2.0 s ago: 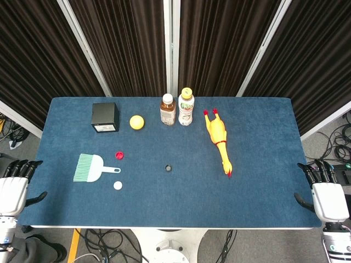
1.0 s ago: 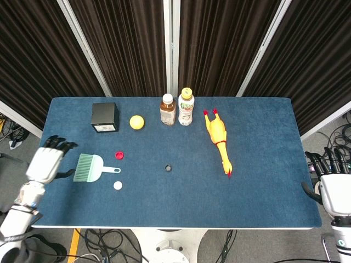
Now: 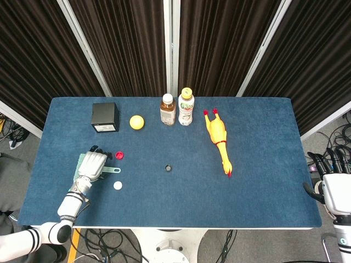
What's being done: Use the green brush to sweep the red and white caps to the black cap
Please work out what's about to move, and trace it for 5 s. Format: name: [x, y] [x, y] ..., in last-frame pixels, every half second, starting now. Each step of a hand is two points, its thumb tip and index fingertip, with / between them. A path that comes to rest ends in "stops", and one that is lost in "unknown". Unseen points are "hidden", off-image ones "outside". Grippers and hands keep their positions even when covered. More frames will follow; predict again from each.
green brush: [93, 168] [93, 168] [93, 168] [94, 171] [95, 170] [102, 162] [113, 151] [122, 151] [134, 160] [140, 164] [139, 163]
red cap: [120, 156] [120, 156] [120, 156] [120, 156] [120, 156] [120, 156] [120, 156] [120, 156] hidden hidden [139, 168]
left robot hand: [106, 175]/[112, 158] [108, 175]/[112, 161] [109, 174]/[113, 163] [109, 174]/[113, 163] [109, 172]/[112, 160] [113, 163]/[117, 151] [123, 153]/[127, 141] [131, 153]/[136, 141] [145, 161]/[150, 152] [151, 164]/[154, 155] [149, 161]/[151, 152]
right robot hand: [304, 184]/[308, 153] [305, 185]/[310, 155] [307, 185]/[312, 155] [309, 186]/[314, 155] [309, 185]/[314, 155] [308, 186]/[313, 155] [310, 188]/[316, 156] stops

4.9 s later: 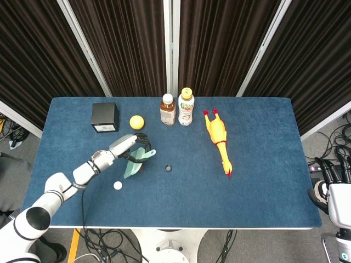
green brush: [137, 161] [149, 169] [152, 163] [125, 166] [117, 172] [118, 176] [128, 172] [121, 174] [137, 172] [159, 168] [166, 162]
red cap: [139, 168] hidden [154, 175] [154, 175] [154, 175] [154, 175] [154, 175] [154, 175] [154, 175] hidden [169, 173]
white cap: [118, 186] [118, 186] [118, 186] [118, 186] hidden hidden hidden [128, 181] hidden hidden hidden
left robot hand: [147, 159]/[148, 151] [159, 168]/[161, 158] [160, 162]/[161, 152] [131, 164]/[130, 153] [122, 170]/[120, 159] [125, 174]/[122, 163] [135, 170]/[132, 158] [127, 171]/[124, 159] [144, 170]/[142, 158] [167, 165]/[165, 154] [173, 161]/[172, 149]
right robot hand: [309, 190]/[315, 158] [312, 191]/[318, 160] [314, 191]/[320, 159] [304, 183]/[308, 152] [304, 181]/[308, 150] [308, 184]/[313, 153] [310, 185]/[316, 154] [307, 184]/[313, 153] [311, 185]/[317, 154] [315, 186]/[322, 155] [321, 187]/[329, 156]

